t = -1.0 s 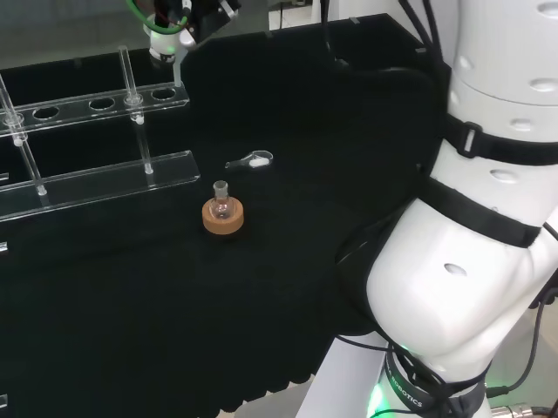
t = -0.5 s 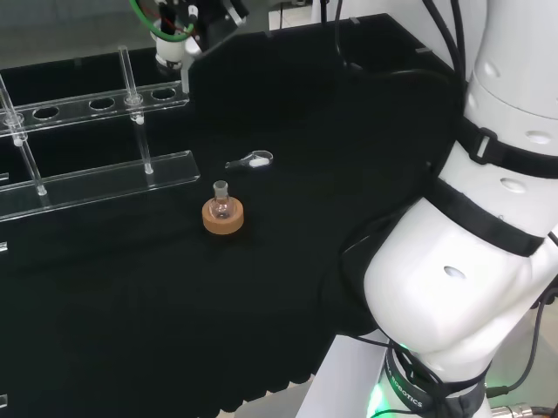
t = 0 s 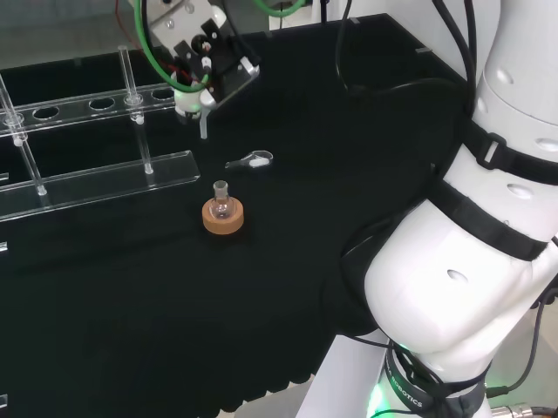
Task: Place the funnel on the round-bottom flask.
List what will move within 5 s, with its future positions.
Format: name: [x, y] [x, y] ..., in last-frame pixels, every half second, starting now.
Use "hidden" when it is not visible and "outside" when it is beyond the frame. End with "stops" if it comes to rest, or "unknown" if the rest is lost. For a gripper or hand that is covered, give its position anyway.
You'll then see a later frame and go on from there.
translucent plastic funnel: [203, 100] [205, 115] [210, 129] [216, 143] [220, 153] [223, 160] [223, 166] [223, 171] stops
robot's hand: [199, 93] [201, 109] [208, 127] [212, 140] [215, 150] [218, 158] [218, 166] [217, 169] [217, 169] [217, 166] [224, 164]

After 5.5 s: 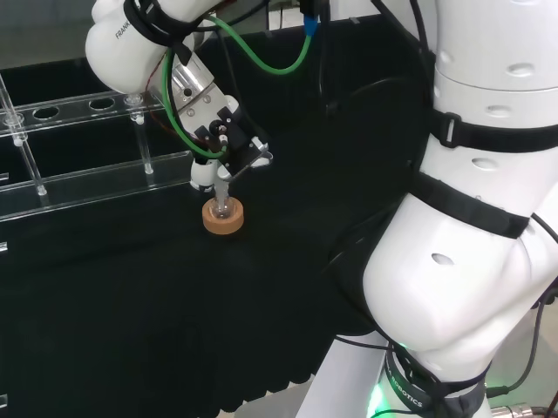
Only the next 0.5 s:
robot's hand: [211, 163] [187, 145]

